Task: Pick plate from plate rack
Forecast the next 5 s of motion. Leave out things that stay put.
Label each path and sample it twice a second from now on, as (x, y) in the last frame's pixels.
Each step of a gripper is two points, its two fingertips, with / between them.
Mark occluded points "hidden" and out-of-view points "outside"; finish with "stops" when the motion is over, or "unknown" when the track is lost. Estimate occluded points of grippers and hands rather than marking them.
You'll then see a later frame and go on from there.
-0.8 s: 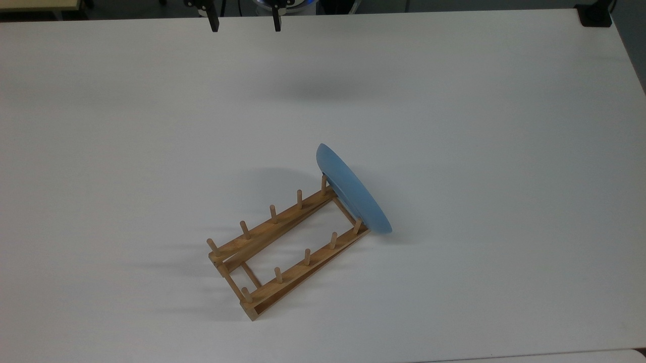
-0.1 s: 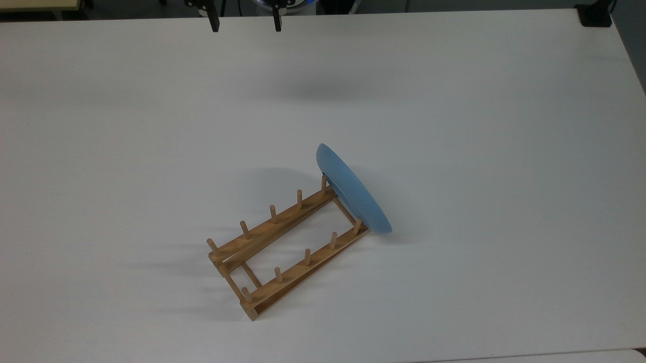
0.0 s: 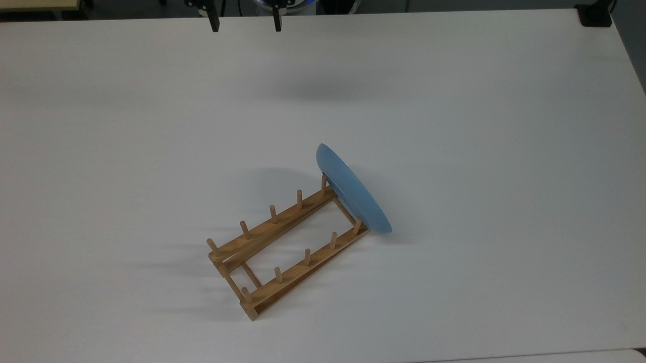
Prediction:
blue plate: (353, 190) (353, 190) (353, 190) (353, 190) (353, 190) (353, 190) (354, 191) (360, 198) (349, 172) (300, 100) (244, 62)
gripper: (220, 30)/(277, 29) (220, 30)/(277, 29) (218, 36)/(274, 24) (251, 77)/(308, 63) (299, 128)/(353, 117) (310, 169)/(358, 161) (323, 179)/(347, 176) (333, 179)/(338, 178) (327, 159)/(332, 159) (271, 80)/(276, 79) (196, 50)/(201, 48)

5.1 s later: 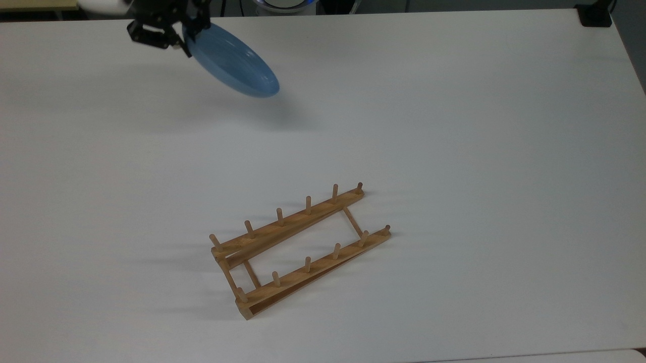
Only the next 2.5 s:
blue plate: (231, 59) (219, 93) (213, 105) (214, 109) stops
gripper: (191, 55)/(195, 53) (179, 96)/(182, 94) (174, 109)/(177, 107) (158, 120)/(183, 109) (129, 87)/(173, 78) outside

